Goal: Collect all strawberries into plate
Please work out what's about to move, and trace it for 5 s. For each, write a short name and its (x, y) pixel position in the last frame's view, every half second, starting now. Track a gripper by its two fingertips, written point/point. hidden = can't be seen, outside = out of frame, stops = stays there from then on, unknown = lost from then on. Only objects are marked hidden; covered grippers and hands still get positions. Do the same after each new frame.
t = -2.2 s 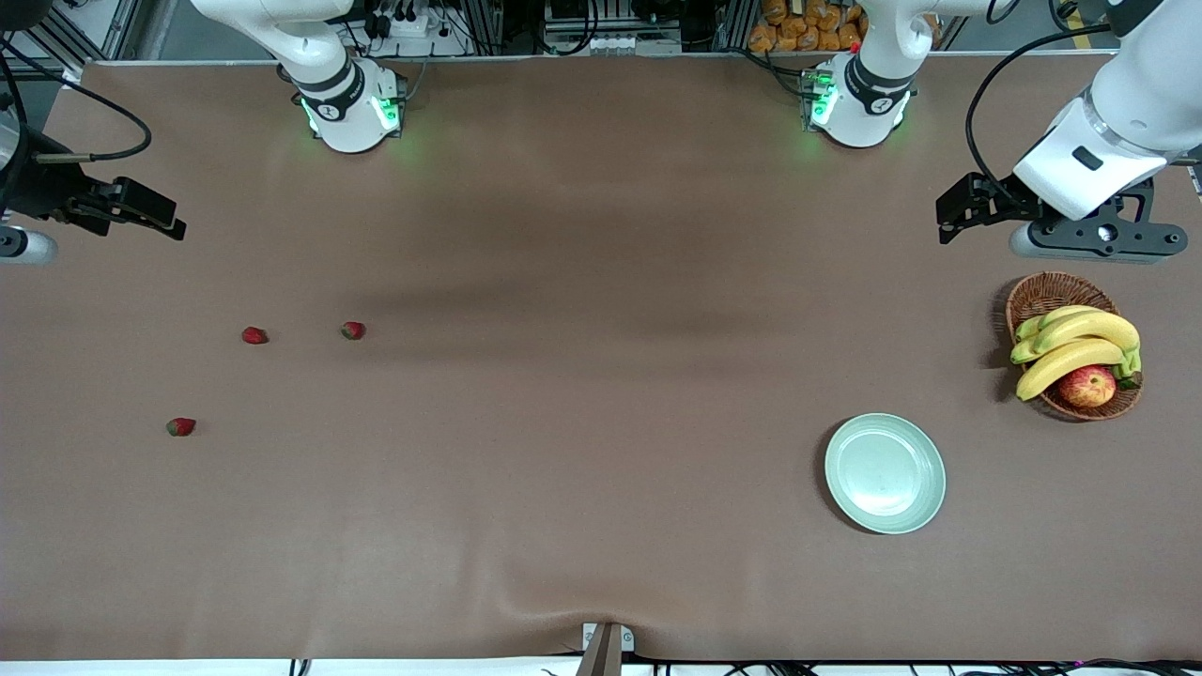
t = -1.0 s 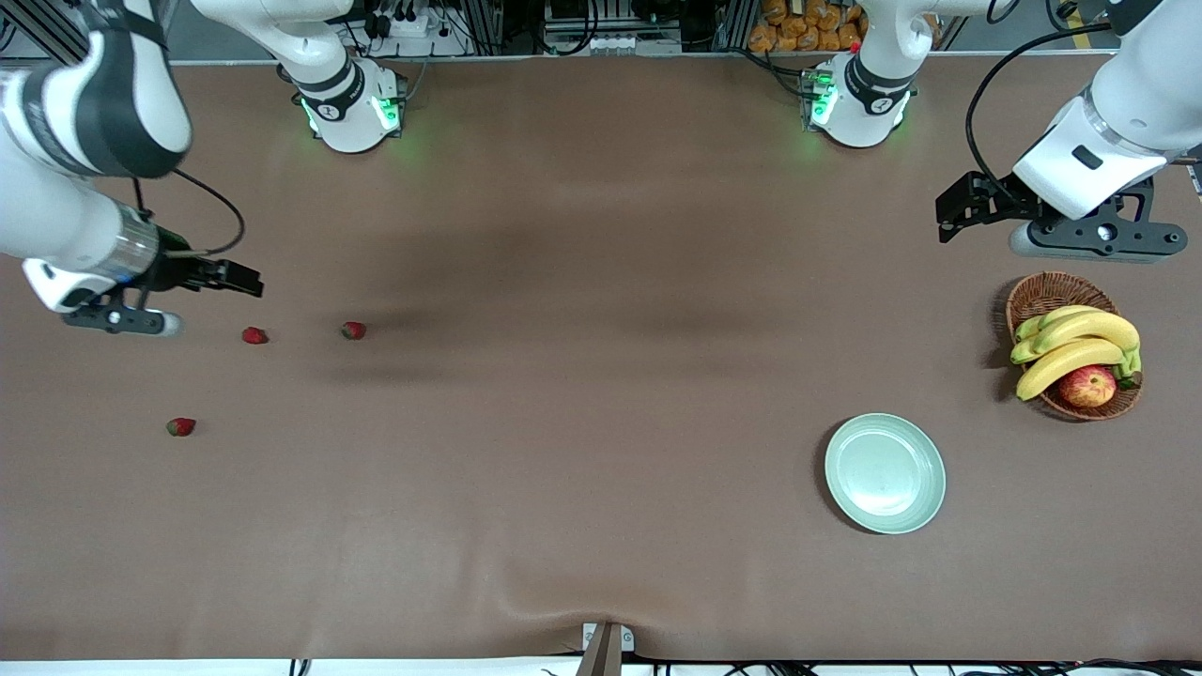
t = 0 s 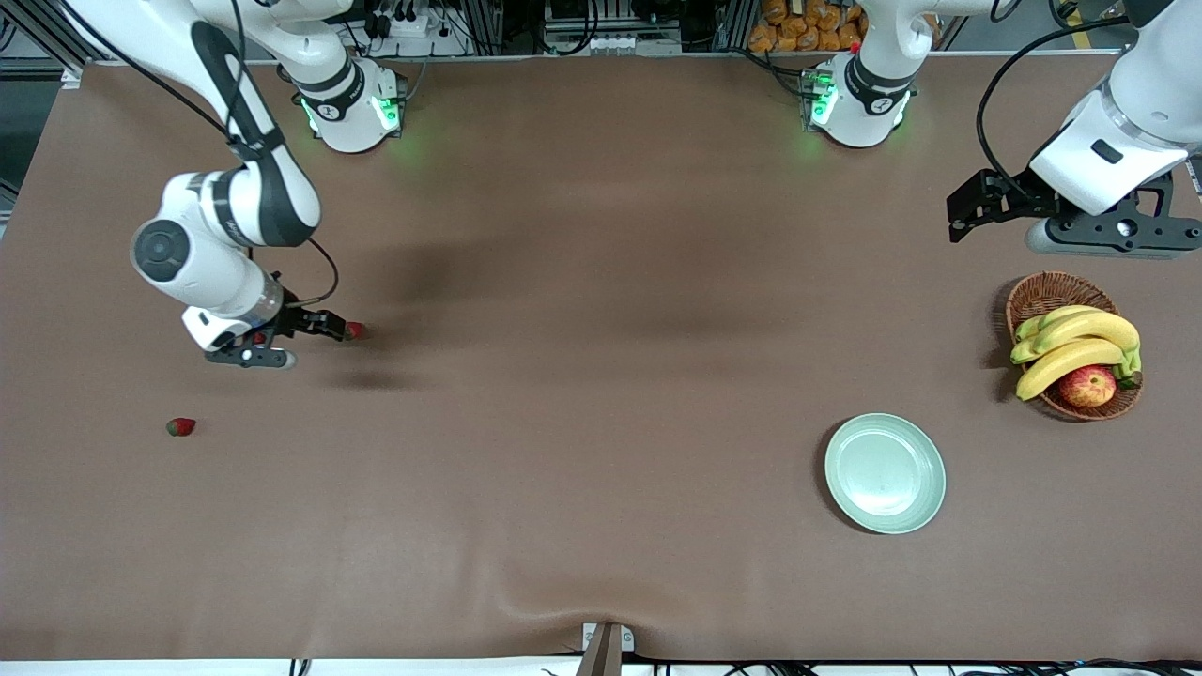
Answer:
red strawberry: (351, 330) (351, 330) hidden hidden hidden hidden hidden hidden hidden hidden (667, 314)
robot's right gripper: (292, 332)/(338, 335) (322, 330)/(361, 331) (337, 331)/(366, 332) (345, 333)/(361, 334) (342, 331)/(358, 332) (410, 323)/(426, 327) (516, 296)/(529, 304) (607, 310)/(619, 321) (659, 307)/(669, 317) (654, 304)/(673, 325) (604, 315)/(638, 352)

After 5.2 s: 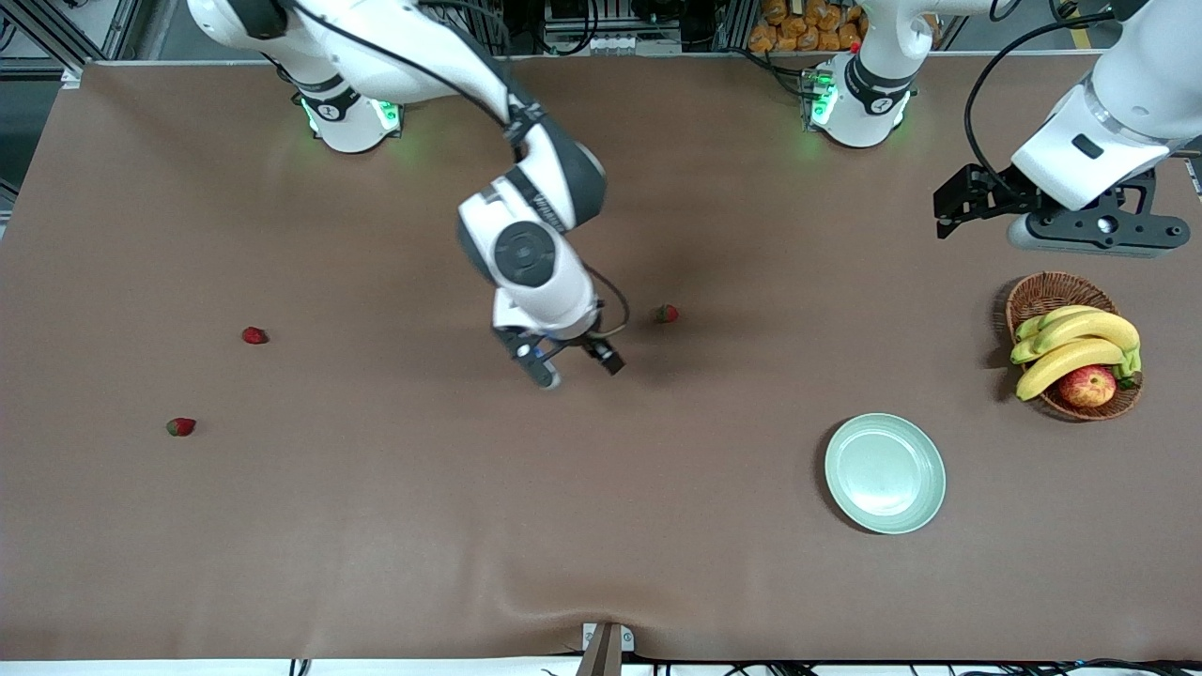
red strawberry: (254, 336) (254, 336) hidden hidden (263, 336) (257, 336) hidden hidden hidden hidden (225, 314)
robot's left gripper: (941, 234)/(1021, 240) (826, 277)/(897, 286) (678, 268)/(739, 269) (663, 287)/(712, 269) (664, 291)/(698, 259) (659, 314)/(682, 277) (658, 337)/(675, 296) (661, 343)/(677, 302) (661, 336)/(672, 308) (664, 329)/(669, 315) (683, 349)/(689, 334)
robot's right gripper: (573, 325)/(609, 362) (464, 334)/(507, 363) (347, 331)/(393, 349) (253, 327)/(301, 339) (206, 327)/(251, 335) (216, 334)/(253, 339) (231, 336)/(261, 339) (240, 336)/(258, 338) (243, 335)/(260, 337) (220, 327)/(238, 328) (215, 317)/(233, 321)

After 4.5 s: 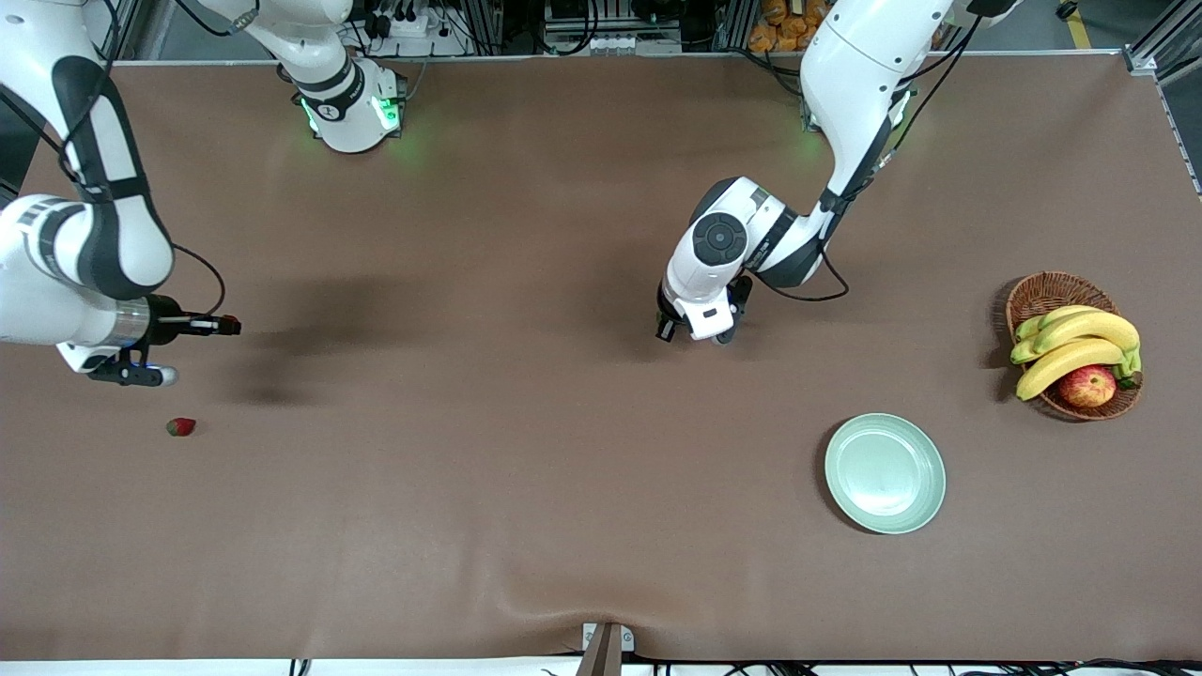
red strawberry: hidden (225, 314) (322, 322) (419, 330) (524, 334) hidden hidden hidden (614, 330) hidden hidden
robot's left gripper: (664, 329)/(670, 315) (686, 351)/(692, 336) (755, 400)/(764, 385) (809, 426)/(823, 415) (895, 463)/(911, 455) (901, 486)/(917, 479) (906, 496)/(936, 483) (863, 485)/(914, 467) (700, 422)/(750, 404) (621, 349)/(670, 338) (602, 324)/(648, 316)
robot's right gripper: (219, 326)/(237, 328) (215, 317)/(233, 321) (269, 320)/(287, 329) (392, 330)/(408, 342) (514, 330)/(528, 344) (590, 327)/(602, 340) (609, 320)/(618, 331) (583, 327)/(606, 360) (483, 353)/(515, 393) (351, 363)/(394, 392) (257, 369)/(305, 379)

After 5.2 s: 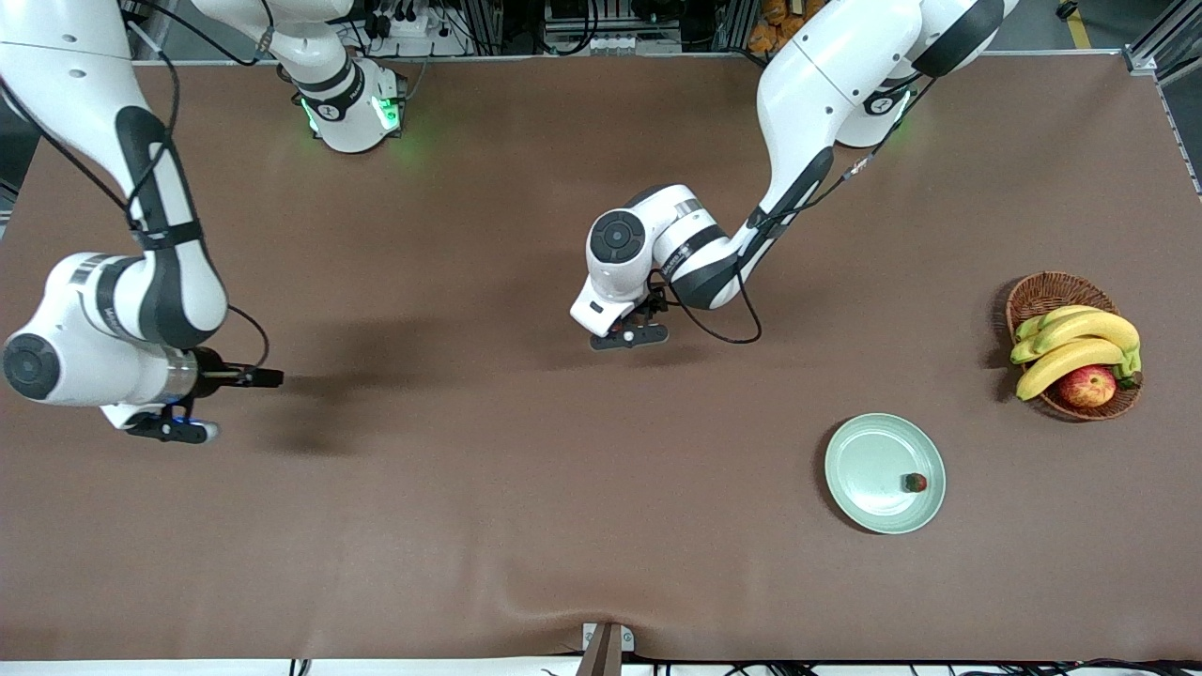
red strawberry: hidden (180, 426) (180, 426) (180, 426) hidden hidden hidden (304, 403) (408, 377) (512, 351) (566, 335)
robot's left gripper: (600, 322)/(647, 315) (594, 325)/(640, 320) (597, 329)/(635, 324) (606, 329)/(627, 326) (608, 346)/(624, 344) (690, 419)/(706, 413) (805, 460)/(822, 454) (881, 468)/(899, 465) (881, 463)/(902, 460) (876, 475)/(931, 466) (825, 458)/(879, 447)
robot's right gripper: (228, 372)/(276, 377) (143, 389)/(195, 386) (146, 410)/(192, 407) (142, 421)/(180, 417) (154, 431)/(186, 428) (165, 431)/(183, 430) (221, 423)/(236, 424) (294, 405)/(309, 410) (397, 375)/(410, 383) (506, 350)/(519, 360) (585, 322)/(596, 332)

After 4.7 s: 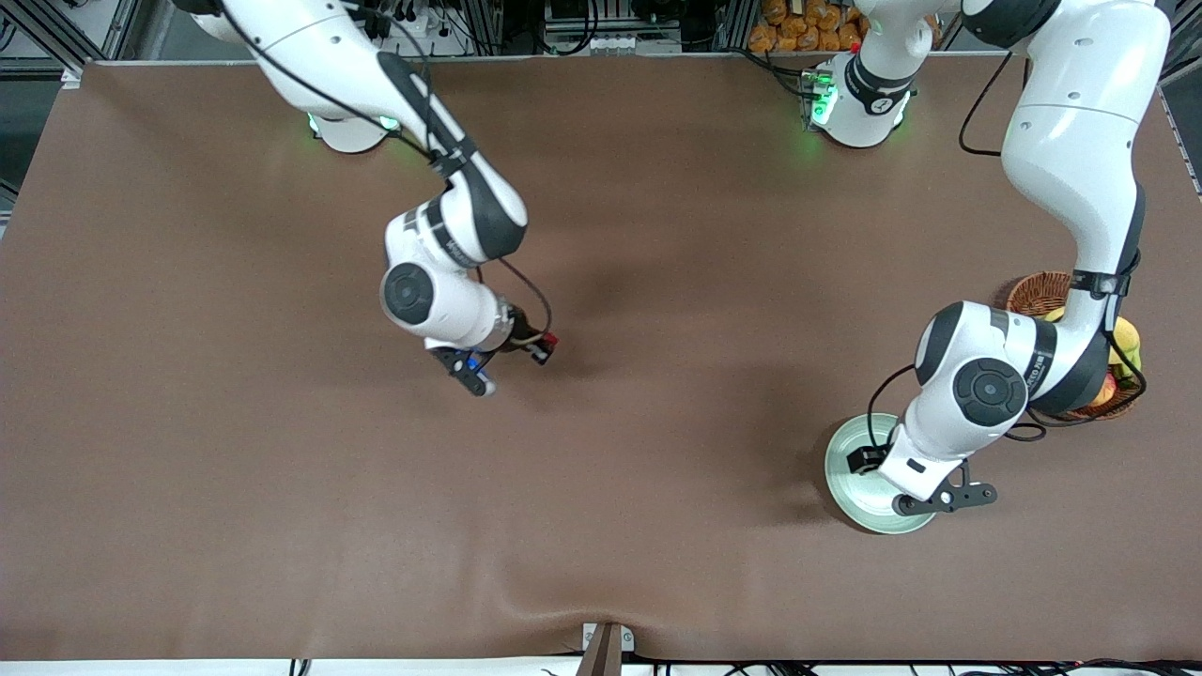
red strawberry: (547, 342) (576, 332) (606, 323) hidden hidden hidden hidden hidden hidden hidden hidden
robot's left gripper: (865, 471)/(920, 462) (811, 455)/(865, 443) (773, 442)/(825, 429) (683, 398)/(731, 378) (611, 344)/(655, 321) (586, 326)/(626, 303) (591, 334)/(631, 310) (602, 328)/(620, 317) (611, 344)/(624, 335) (747, 440)/(762, 431) (845, 467)/(861, 460)
robot's right gripper: (537, 336)/(549, 346) (594, 322)/(604, 332) (591, 317)/(615, 342) (561, 325)/(591, 362) (486, 330)/(518, 370) (364, 326)/(402, 362) (224, 305)/(272, 333) (134, 247)/(197, 260) (89, 242)/(152, 256) (71, 247)/(135, 262) (72, 251)/(137, 265)

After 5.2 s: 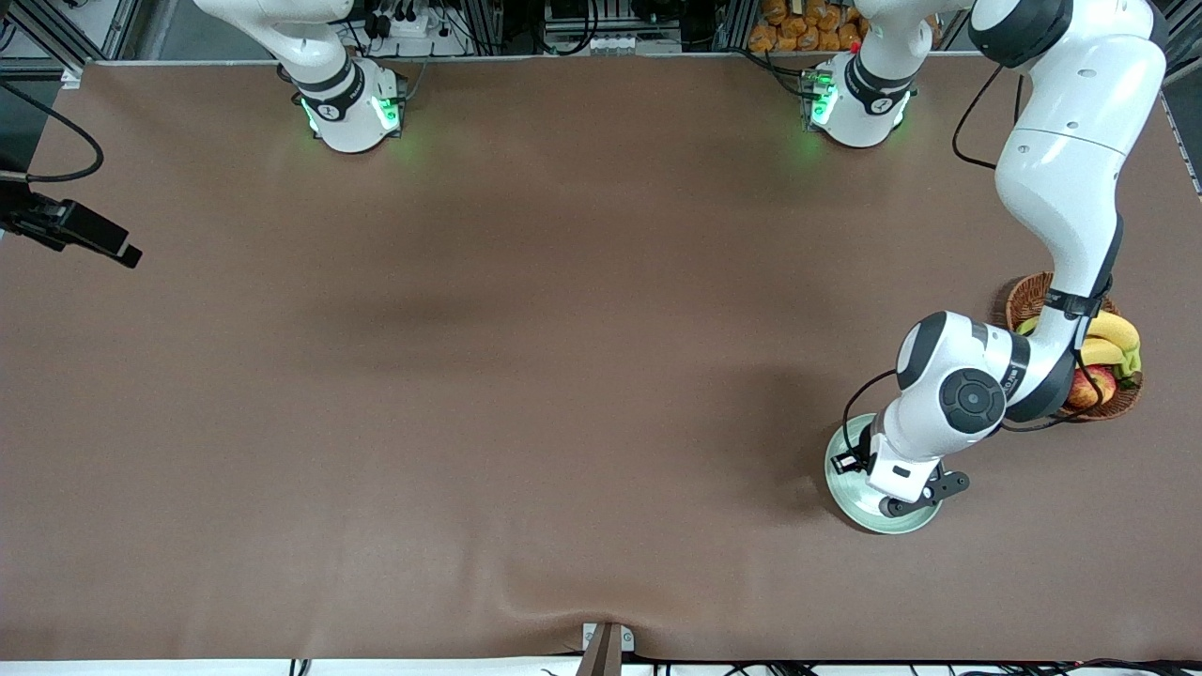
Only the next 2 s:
robot's left gripper: (846, 468)/(863, 461) (854, 480)/(902, 460) (856, 412)/(917, 395) (896, 314)/(970, 311) (990, 235)/(1072, 235)
robot's right gripper: (70, 246)/(136, 261) (67, 242)/(135, 258) (45, 238)/(116, 255) (47, 233)/(119, 250) (26, 230)/(99, 249)

